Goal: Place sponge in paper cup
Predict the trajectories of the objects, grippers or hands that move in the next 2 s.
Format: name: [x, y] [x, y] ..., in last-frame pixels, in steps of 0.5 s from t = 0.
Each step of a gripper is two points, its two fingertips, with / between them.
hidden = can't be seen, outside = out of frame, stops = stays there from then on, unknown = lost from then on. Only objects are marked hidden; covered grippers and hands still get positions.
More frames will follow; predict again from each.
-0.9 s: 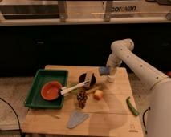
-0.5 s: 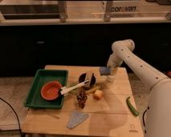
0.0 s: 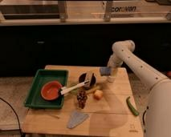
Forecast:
blue sponge: [106, 71] [107, 71] [109, 71] [111, 71] [110, 70]
robot's right gripper: [109, 70]/[109, 68] [110, 70]/[110, 69] [113, 70]/[112, 68] [116, 72]/[114, 67] [116, 76]/[112, 63]

